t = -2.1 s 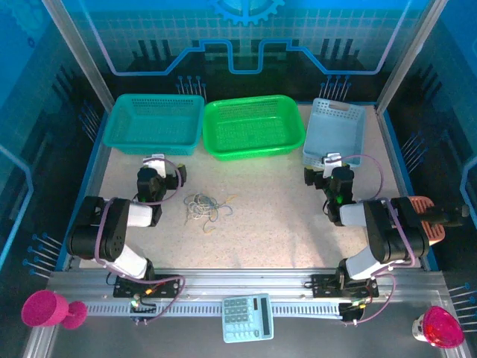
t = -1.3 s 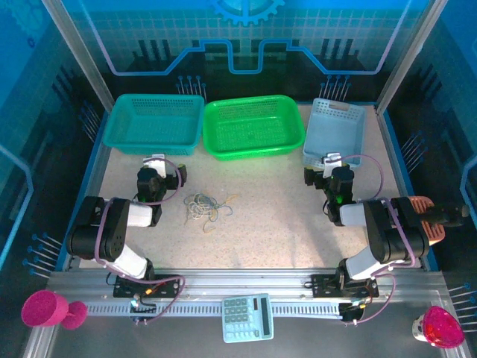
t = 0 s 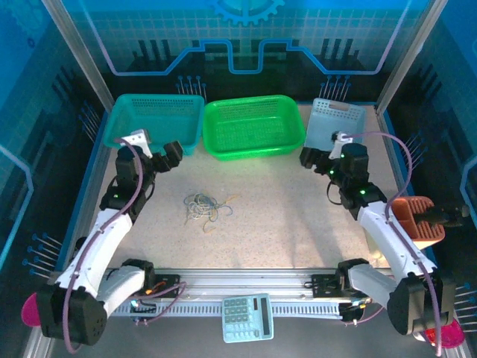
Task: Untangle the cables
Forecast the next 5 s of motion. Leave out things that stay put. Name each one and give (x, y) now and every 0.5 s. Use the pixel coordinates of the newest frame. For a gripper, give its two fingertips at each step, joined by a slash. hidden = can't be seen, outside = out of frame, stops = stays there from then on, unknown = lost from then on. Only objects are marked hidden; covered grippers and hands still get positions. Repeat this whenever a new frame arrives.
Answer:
yellow cable: (212, 210) (212, 210) (212, 210) (212, 210) (212, 210) (212, 209) (215, 204) (217, 193) (213, 183) (208, 178) (203, 179)
yellow cable: (197, 210) (197, 210) (197, 210) (197, 210) (197, 210) (197, 210) (201, 207) (210, 201) (214, 197) (215, 196) (211, 197)
white cable: (202, 208) (202, 208) (202, 208) (202, 208) (202, 208) (202, 208) (204, 205) (211, 199) stops
blue cable: (207, 205) (207, 205) (207, 205) (207, 205) (207, 205) (207, 205) (210, 202) (216, 195) (218, 192) (218, 195) (212, 198)
robot's left gripper: (150, 150)/(175, 144) (177, 195)/(199, 186) (177, 195)/(199, 185) (177, 195)/(199, 185) (177, 194)/(199, 184) (178, 194)/(200, 184) (178, 194)/(200, 184) (178, 195)/(200, 186) (177, 195)/(200, 187) (183, 190)/(205, 184) (191, 188)/(213, 182)
robot's right gripper: (305, 149)/(327, 153) (249, 201)/(262, 198) (228, 202)/(239, 200) (226, 200)/(235, 199) (227, 197)/(237, 197) (231, 195)/(232, 195) (231, 187)/(232, 187) (211, 164)/(211, 164) (207, 164)/(207, 163) (200, 152)/(200, 152) (192, 162)/(193, 162)

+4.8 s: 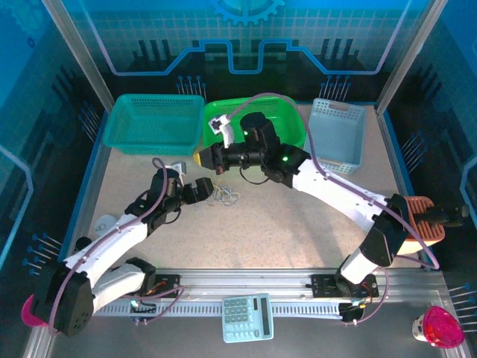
yellow cable: (209, 178) (195, 180) (192, 149) (206, 135) (231, 131) (255, 128) (259, 130) stops
yellow cable: (220, 195) (197, 201) (208, 208) (212, 210) stops
white cable: (223, 195) (198, 200) (207, 205) stops
blue cable: (222, 196) (197, 200) (204, 207) stops
robot's left gripper: (188, 189)/(210, 184) (193, 186)/(214, 182) (196, 196)/(208, 193) (190, 193)/(210, 188) (189, 182)/(211, 176) (189, 183)/(211, 177) (188, 186)/(210, 178) (177, 190)/(198, 178) (175, 194)/(195, 181) stops
robot's right gripper: (195, 158)/(196, 158) (190, 160)/(190, 160) (188, 141)/(189, 141) (228, 96)/(228, 96) (243, 111)/(243, 111) (239, 119)/(250, 121) (244, 118)/(256, 118) (227, 169)/(251, 157) (226, 187)/(237, 182) (219, 206)/(227, 203) (218, 210)/(224, 208)

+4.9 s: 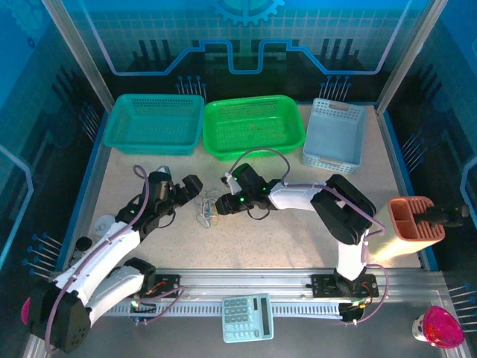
yellow cable: (212, 210) (212, 210) (216, 199) (224, 204) (227, 205) (227, 205) (227, 205) (227, 205) (227, 204) (224, 193) (221, 197)
white cable: (210, 207) (209, 206) (213, 198) (225, 205) (231, 205) (232, 204) (233, 204) (233, 204) (232, 204) (228, 196) (223, 203)
blue cable: (206, 209) (206, 208) (208, 198) (219, 202) (226, 203) (228, 203) (229, 203) (229, 203) (229, 202) (227, 192) (218, 201)
robot's left gripper: (178, 196)/(197, 182) (179, 196)/(198, 182) (179, 196)/(199, 183) (180, 196)/(199, 183) (186, 200)/(202, 189) (197, 198)/(210, 190) (209, 195)/(219, 190) (212, 197)/(218, 194) (214, 196)/(215, 196) (210, 176)/(210, 176) (208, 175)/(208, 174)
robot's right gripper: (217, 209)/(225, 207) (218, 206)/(219, 206) (219, 184)/(219, 184) (239, 199)/(239, 198) (244, 195)/(245, 195) (250, 202)/(250, 202) (250, 202)/(251, 202) (250, 202)/(251, 202) (250, 202)/(251, 202) (250, 202)/(251, 202) (248, 197)/(257, 195)

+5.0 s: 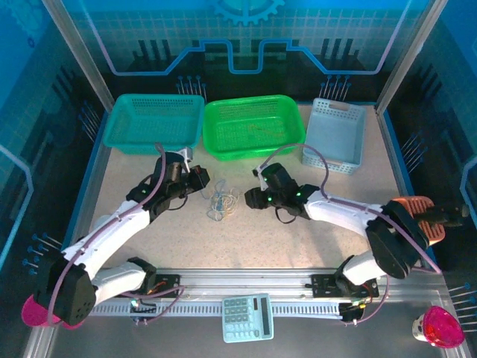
yellow cable: (221, 197) (220, 194) (220, 192) (220, 192) (221, 188) (222, 181) (221, 177) (223, 175) (243, 128) (247, 130) (251, 131)
robot's left gripper: (208, 175)/(208, 175) (211, 173)/(211, 173) (213, 172)/(213, 172) (214, 172)/(214, 172) (212, 180)/(212, 180) (211, 177)/(213, 176) (197, 184)/(210, 180) (193, 184)/(209, 178) (185, 174)/(205, 165) (187, 168)/(206, 155) (191, 165)/(209, 151)
robot's right gripper: (248, 197)/(257, 194) (238, 180)/(249, 176) (224, 181)/(233, 178) (217, 177)/(222, 176) (219, 171)/(219, 171) (220, 168)/(220, 168) (221, 164)/(221, 164) (221, 163)/(222, 162) (244, 121)/(244, 121) (255, 106)/(256, 106) (254, 120)/(263, 121)

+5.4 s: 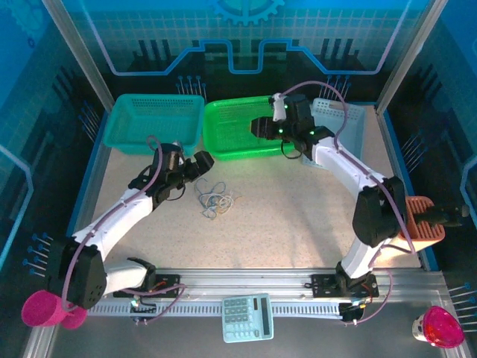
white cable: (218, 203) (218, 203) (218, 203) (219, 202) (221, 200) (222, 198) (222, 192) (223, 185) (223, 177) (227, 171) (239, 152)
robot's left gripper: (190, 173)/(209, 160) (188, 184)/(203, 174) (189, 188)/(205, 178) (193, 189)/(210, 179) (193, 189)/(210, 179) (193, 187)/(210, 177) (196, 179)/(213, 172) (210, 177)/(224, 174) (212, 185)/(228, 184) (213, 189)/(228, 188) (214, 195)/(226, 194)
robot's right gripper: (252, 126)/(262, 126) (230, 181)/(239, 177) (229, 195)/(239, 192) (228, 192)/(237, 192) (231, 191)/(231, 191) (231, 175)/(232, 175) (233, 165)/(233, 165) (232, 153)/(232, 153) (234, 140)/(234, 140) (233, 136)/(233, 136) (245, 120)/(245, 119)

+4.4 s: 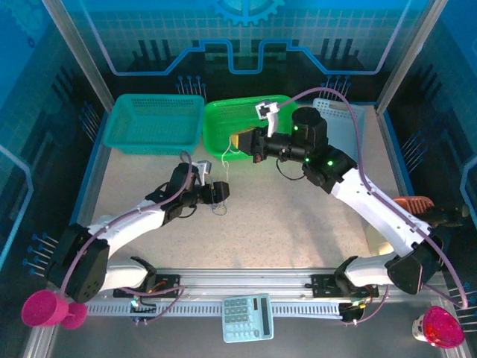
white cable: (224, 175) (237, 156) (250, 137) (262, 122) (273, 112) (285, 103) (288, 111) (289, 112) (287, 109) (285, 106) (291, 91)
robot's left gripper: (213, 189)/(228, 189) (214, 194)/(226, 194) (214, 196)/(225, 196) (214, 198)/(225, 197) (214, 199)/(225, 198) (213, 200)/(225, 199) (213, 192)/(229, 191) (220, 179)/(237, 179) (236, 193)/(251, 197) (244, 190)/(247, 191) (242, 195)/(243, 195)
robot's right gripper: (233, 137)/(233, 137) (238, 126)/(238, 126) (272, 87)/(272, 87) (314, 42)/(314, 42) outside outside outside outside outside outside outside

